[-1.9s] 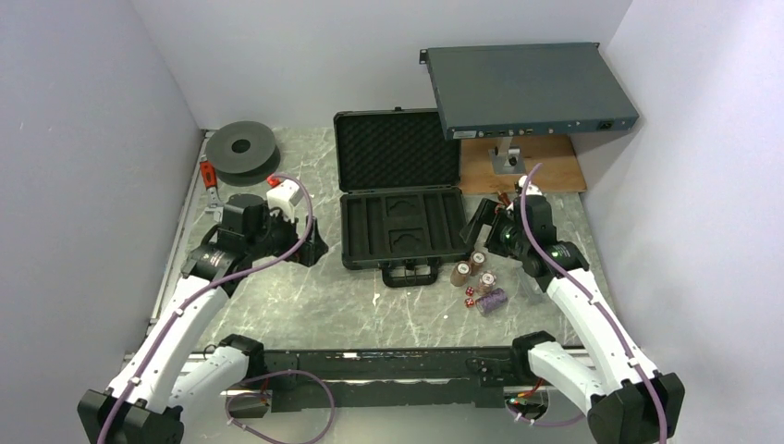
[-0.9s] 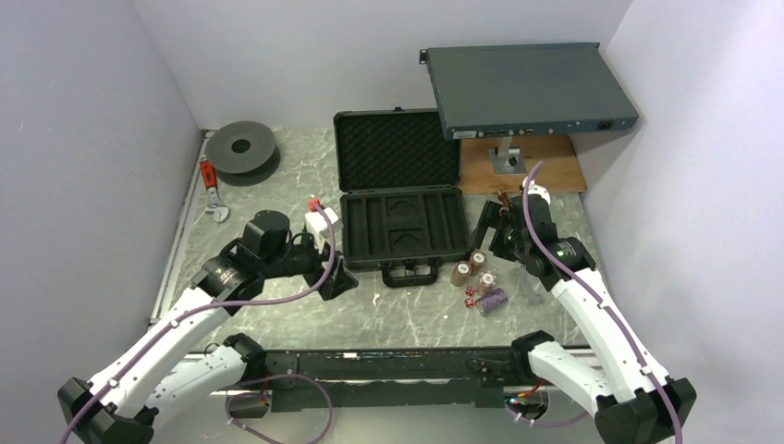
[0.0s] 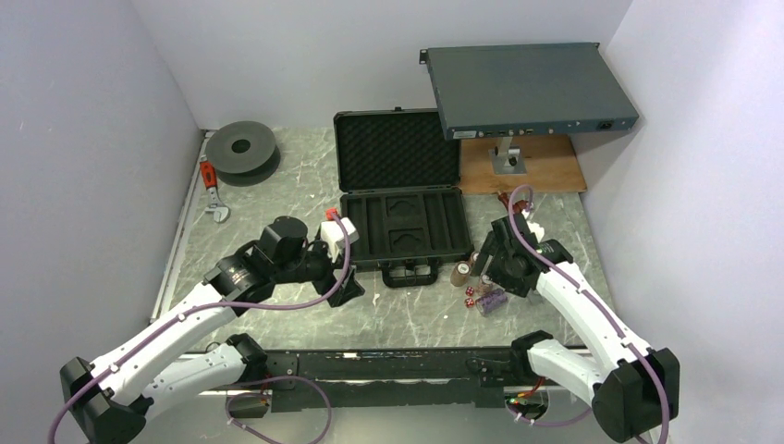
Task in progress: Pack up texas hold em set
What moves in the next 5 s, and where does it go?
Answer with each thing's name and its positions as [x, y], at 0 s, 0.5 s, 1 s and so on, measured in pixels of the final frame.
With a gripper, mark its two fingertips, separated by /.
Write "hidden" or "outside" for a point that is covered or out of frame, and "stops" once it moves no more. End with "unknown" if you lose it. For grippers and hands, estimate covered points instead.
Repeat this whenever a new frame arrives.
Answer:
red and white chip stack: [485, 285] [485, 285] [489, 285] [490, 286] [493, 285] hidden [446, 240] [409, 247] [382, 259] [369, 272] [368, 280]
robot's right gripper: [478, 273]/[507, 288] [481, 278]/[505, 291] [482, 278]/[499, 287] [482, 279]/[504, 290] [488, 281]/[502, 288] [498, 264]/[512, 272] [464, 246]/[477, 248] [408, 245]/[416, 242] [388, 259]/[395, 252] [375, 276]/[380, 267] [374, 283]/[376, 271]

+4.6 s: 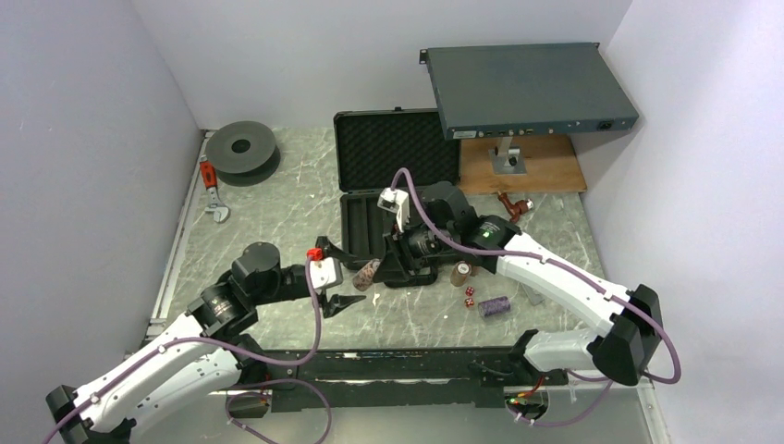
red and white chip stack: [368, 274] [368, 281] [366, 285] [365, 286] [366, 285] [363, 276] [349, 245] [342, 234] hidden [359, 227] [358, 227]
robot's left gripper: [358, 259]/[366, 295] [359, 264]/[365, 302] [366, 275]/[366, 308] [367, 280]/[367, 305] [367, 286]/[367, 301] [363, 279]/[365, 294] [342, 251]/[352, 260] [333, 247]/[347, 248] [342, 235]/[357, 233] [351, 235]/[365, 234] [352, 229]/[366, 229]
robot's right gripper: [374, 278]/[379, 268] [375, 286]/[377, 273] [376, 292]/[375, 278] [375, 291]/[375, 277] [375, 291]/[375, 277] [369, 278]/[379, 243] [386, 211]/[421, 195] [402, 179]/[442, 176] [408, 172]/[448, 168] [406, 177]/[444, 170] [404, 179]/[442, 170]

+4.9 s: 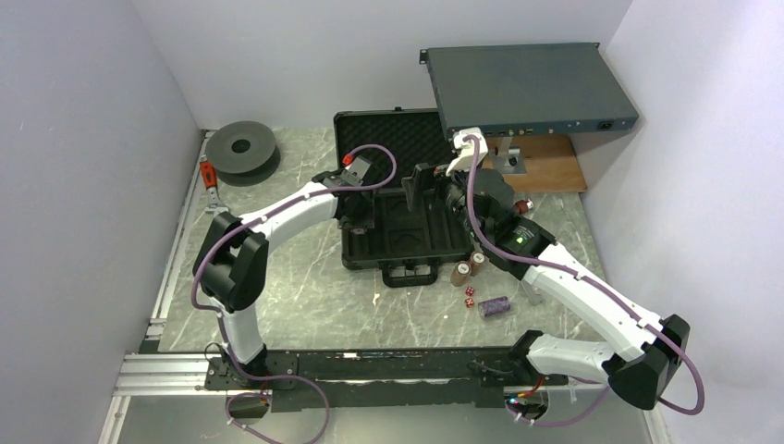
robot's left gripper: [353, 228]/[367, 228] [347, 231]/[360, 230] [343, 225]/[368, 225] [348, 236]/[355, 237] [355, 249]/[355, 249] [356, 248]/[356, 248] [352, 243]/[352, 243] [354, 234]/[354, 234] [352, 227]/[352, 227] stops
robot's right gripper: [404, 179]/[442, 170] [402, 180]/[440, 171] [402, 181]/[440, 171] [402, 181]/[440, 171] [400, 183]/[437, 172] [400, 186]/[437, 175] [399, 187]/[436, 176] [399, 188]/[436, 177] stops

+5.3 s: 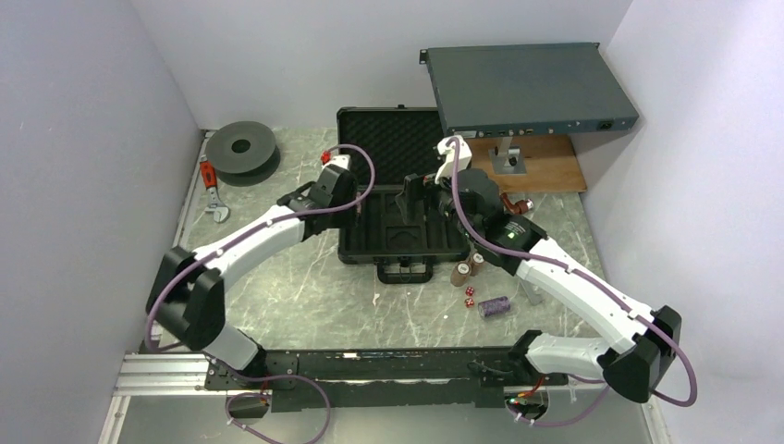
purple chip stack: [494, 307] [494, 307] [494, 307] [494, 307] [494, 307] [494, 307] [494, 307] [495, 308] [489, 298] [485, 289] [484, 287]
robot's left gripper: [339, 218]/[353, 218] [297, 198]/[336, 201] [306, 216]/[339, 232] [317, 220]/[348, 240] [317, 221]/[347, 241] [317, 224]/[345, 244] stops
robot's right gripper: [398, 197]/[434, 186] [403, 196]/[439, 186] [410, 226]/[445, 219] [441, 257]/[479, 263] [485, 271]/[518, 295] [494, 277]/[522, 304] [486, 290]/[511, 318] [492, 299]/[507, 317] [490, 292]/[503, 302] [483, 282]/[507, 301] [484, 280]/[501, 298]

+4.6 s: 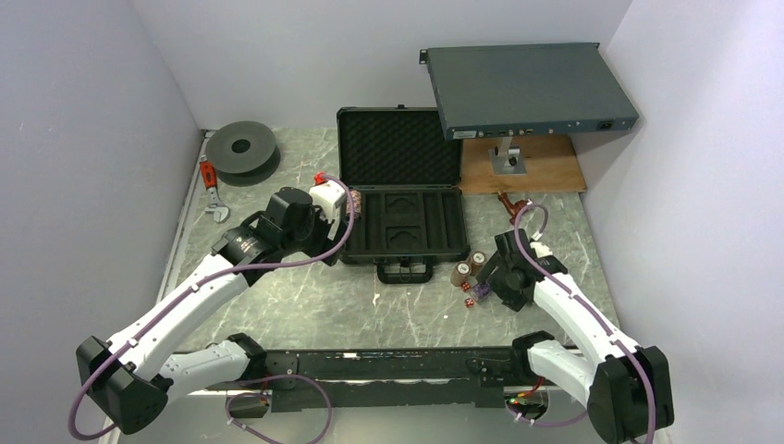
purple chip stack: [485, 288] [484, 287] [484, 287] [484, 288] [485, 288] [484, 289] [486, 292] [493, 279] [487, 238] [454, 214] [436, 217]
robot's left gripper: [316, 228]/[344, 246] [316, 228]/[343, 246] [316, 228]/[343, 246] [316, 228]/[343, 246] [315, 230]/[342, 248] [315, 230]/[342, 248] [315, 231]/[342, 249] [316, 232]/[342, 250] [321, 233]/[347, 252] [328, 231]/[354, 249] [338, 243]/[362, 255]
robot's right gripper: [483, 281]/[505, 301] [484, 279]/[501, 297] [485, 277]/[500, 292] [483, 277]/[497, 290] [485, 279]/[496, 288] [482, 278]/[497, 290] [485, 281]/[497, 289] [492, 268]/[505, 277] [490, 224]/[503, 230] [449, 202]/[460, 204] [420, 211]/[430, 207]

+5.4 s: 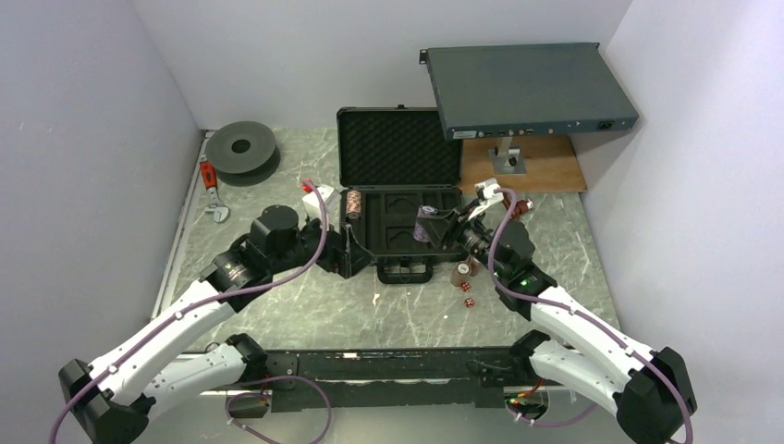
purple chip stack: [425, 223] [423, 226] [421, 227] [420, 228] [417, 229] [414, 230] [406, 234] [397, 238] hidden hidden hidden
robot's left gripper: [352, 244]/[376, 257] [381, 227]/[402, 243] [399, 227]/[416, 246] [405, 228]/[421, 246] [407, 230]/[421, 246] [413, 233]/[420, 241] [411, 238]/[419, 246] [399, 245]/[408, 252] [360, 245]/[373, 248] [347, 233]/[362, 235] [342, 234]/[356, 236]
robot's right gripper: [419, 216]/[430, 212] [418, 218]/[429, 214] [415, 221]/[427, 217] [413, 221]/[424, 217] [408, 224]/[418, 220] [408, 224]/[418, 219] [405, 224]/[423, 217] [410, 215]/[435, 210] [415, 212]/[442, 209] stops

